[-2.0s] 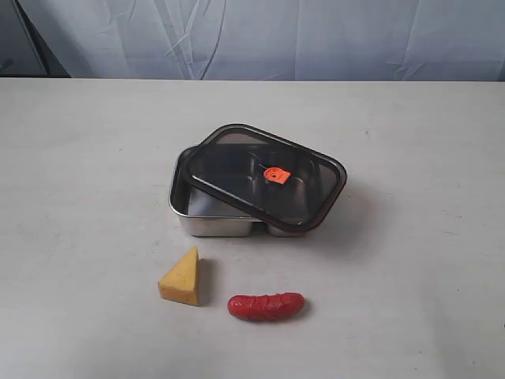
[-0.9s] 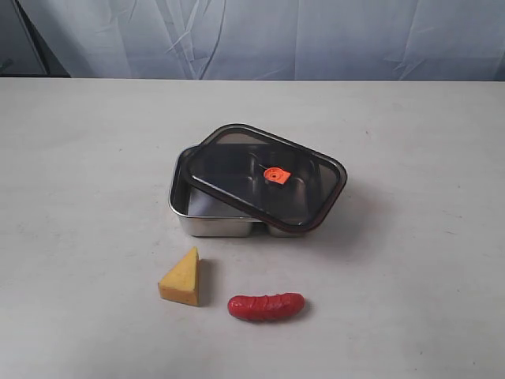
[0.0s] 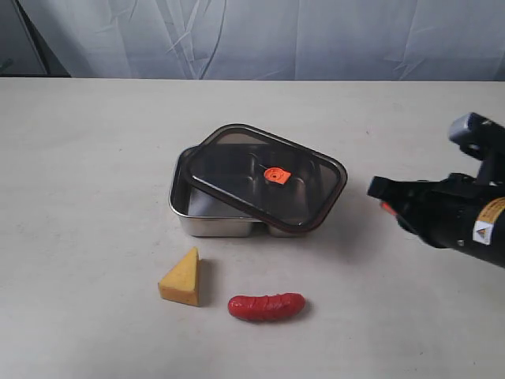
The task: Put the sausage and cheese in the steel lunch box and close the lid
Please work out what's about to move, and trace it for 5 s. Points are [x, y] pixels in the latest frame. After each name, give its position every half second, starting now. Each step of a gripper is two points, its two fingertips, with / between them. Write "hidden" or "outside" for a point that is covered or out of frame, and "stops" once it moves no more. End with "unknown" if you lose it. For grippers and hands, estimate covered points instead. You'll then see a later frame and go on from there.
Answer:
transparent lid with orange valve: [264, 178] [264, 178] [264, 178] [264, 178] [264, 178] [264, 178] [264, 177] [261, 177] [254, 176] stops
robot's right gripper: [389, 199]/[389, 199] [321, 209]/[321, 209] [347, 213]/[347, 213] [347, 217]/[347, 217] [343, 221]/[343, 221] [329, 209]/[353, 227] [340, 185]/[356, 205] [319, 179]/[335, 199] [328, 192]/[328, 192] [331, 205]/[331, 205] [345, 192]/[354, 200]

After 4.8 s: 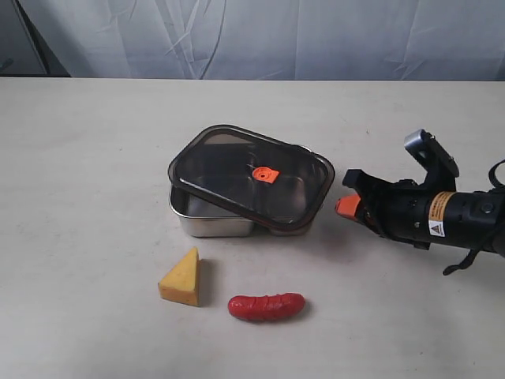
transparent lid with orange valve: [251, 177] [250, 177] [249, 177] [248, 178] [248, 178] [249, 178] [249, 177] [247, 139] [245, 105] hidden hidden
robot's right gripper: [339, 206]/[339, 207] [334, 159]/[354, 178] [310, 165]/[325, 183] [309, 173]/[317, 183] [310, 172]/[321, 184] [311, 171]/[322, 183] [313, 166]/[323, 175] [309, 123]/[313, 130] [325, 44]/[330, 50] [413, 56]/[427, 49] [437, 164]/[447, 152]

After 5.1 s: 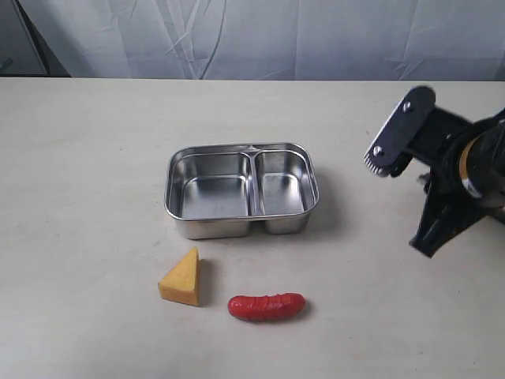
transparent lid with orange valve: hidden [442, 261] [428, 264] stops
red sausage: [266, 306] [266, 306] [266, 306] [263, 301] [260, 281] [258, 276] [256, 276] [234, 230] [212, 184] [207, 199] hidden
robot's right gripper: [440, 188]/[448, 176] [365, 264]/[389, 246] [305, 286]/[337, 255] [271, 318]/[297, 271] [279, 305]/[287, 290] [267, 261]/[270, 257] [233, 296]/[261, 271] [242, 281]/[263, 262] [183, 186]/[203, 172] [193, 202]/[231, 182] [165, 222]/[202, 204]

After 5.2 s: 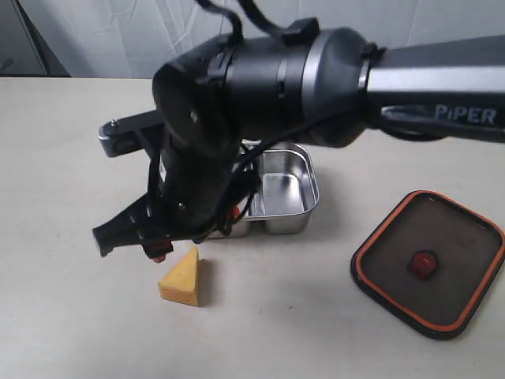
transparent lid with orange valve: [428, 264] [428, 264] [428, 264] [428, 264] [428, 264] [428, 264] [428, 264] [428, 264] [428, 264] [425, 262] [406, 251]
steel lunch box: [241, 190] [241, 190] [241, 190] [241, 190] [241, 190] [241, 190] [245, 190] [253, 190] stops
red sausage: hidden hidden hidden hidden hidden [204, 201] [208, 201] [216, 201] stops
yellow cheese wedge: [181, 280] [181, 280] [179, 278] [187, 271] [201, 233] [300, 161] [298, 188] [294, 197] stops
robot's right gripper: [157, 254]/[197, 235] [155, 256]/[198, 249] [153, 275]/[201, 269] [167, 278]/[198, 270] [168, 229]/[200, 214] [283, 161]/[310, 154] [280, 186]/[305, 176] [265, 186]/[315, 170] [319, 223]/[375, 202] [321, 275]/[371, 254] [337, 279]/[347, 275]

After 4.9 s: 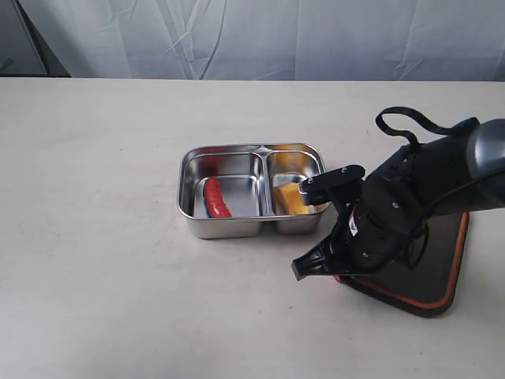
transparent lid with orange valve: [406, 249] [406, 261] [408, 248] [410, 236] [341, 175] [251, 116] [130, 83] [47, 99] [107, 51] [77, 113] [58, 141]
robot's left gripper: outside outside outside outside outside outside outside outside/[38, 237] outside outside outside
robot's right gripper: [338, 279]/[348, 275] [332, 283]/[343, 278] [299, 287]/[311, 282] [318, 278]/[330, 272] [287, 195]/[300, 192] [160, 114]/[177, 115] [46, 24]/[52, 28] outside outside outside [256, 157]/[256, 157]

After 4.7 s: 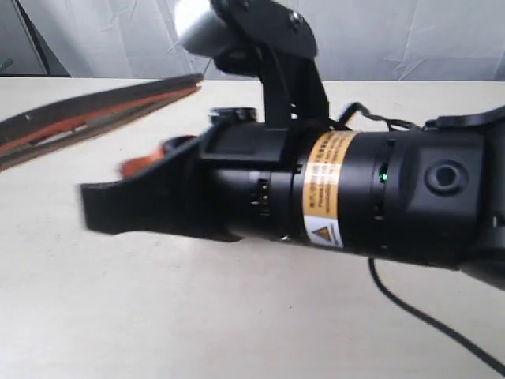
transparent lid with orange valve: [63, 126] [54, 151] [45, 177] [28, 97] [32, 103] [48, 182] [45, 216] [40, 231] [52, 258] [62, 263] [67, 263]
robot's right gripper: [127, 174]/[127, 174] [303, 126]/[304, 126] [319, 95]/[319, 95] [307, 91]/[307, 91] [272, 102]/[272, 102] [282, 118]/[282, 118] [197, 176]/[197, 176] [163, 185]/[198, 197] [138, 210]/[180, 216] [142, 206]/[176, 212] [150, 197]/[166, 198]

